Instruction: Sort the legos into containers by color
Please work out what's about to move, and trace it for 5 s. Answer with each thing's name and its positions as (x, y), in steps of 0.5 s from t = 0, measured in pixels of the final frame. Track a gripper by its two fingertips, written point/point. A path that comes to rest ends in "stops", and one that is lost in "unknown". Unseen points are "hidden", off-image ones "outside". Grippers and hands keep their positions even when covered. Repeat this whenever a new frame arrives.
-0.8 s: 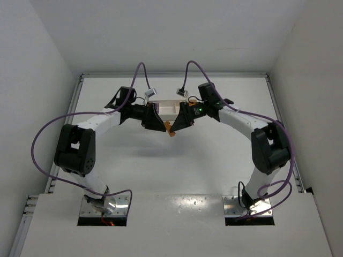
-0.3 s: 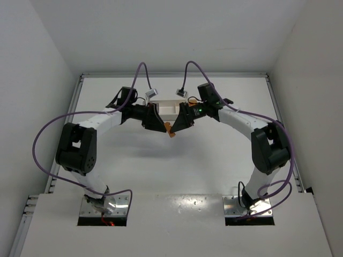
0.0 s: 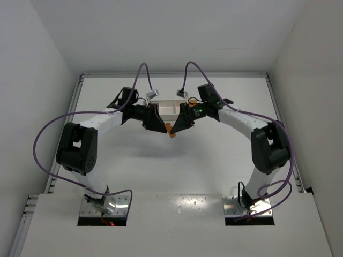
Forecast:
brown lego plate: (170, 130) (172, 127) (171, 129) (171, 132) (173, 131) (188, 112) (184, 97) (169, 103) (168, 108) (166, 111) (166, 111)
brown lego plate: (170, 132) (172, 130) (172, 131) (171, 135) (172, 136) (172, 138) (164, 125) (154, 119) (153, 119) (154, 118) (163, 110)
robot's left gripper: (169, 130)/(168, 131) (170, 130)/(168, 133) (170, 131)/(168, 133) (170, 131)/(169, 132) (171, 131)/(170, 132) (172, 134)/(171, 136) (162, 120)/(165, 124) (149, 113)/(154, 116) (148, 114)/(153, 117) (151, 113)/(155, 115) (159, 105)/(163, 107)
robot's right gripper: (170, 132)/(171, 131) (172, 130)/(173, 129) (172, 131)/(173, 130) (171, 135)/(171, 134) (172, 134)/(173, 133) (189, 113)/(190, 113) (185, 98)/(188, 97) (168, 105)/(171, 104) (167, 110)/(171, 109) (164, 109)/(174, 106) (194, 92)/(206, 90)

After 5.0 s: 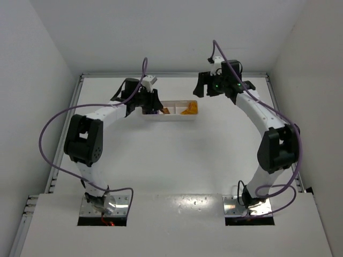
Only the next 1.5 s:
brown lego plate: (162, 110) (167, 109) (168, 109) (169, 109)
robot's left gripper: (159, 105)/(163, 107) (164, 103)/(173, 105) (162, 96)/(175, 101) (141, 114)/(156, 123)
robot's right gripper: (194, 92)/(206, 90) (204, 99)/(216, 98) (212, 96)/(226, 95) (227, 117)/(242, 115)

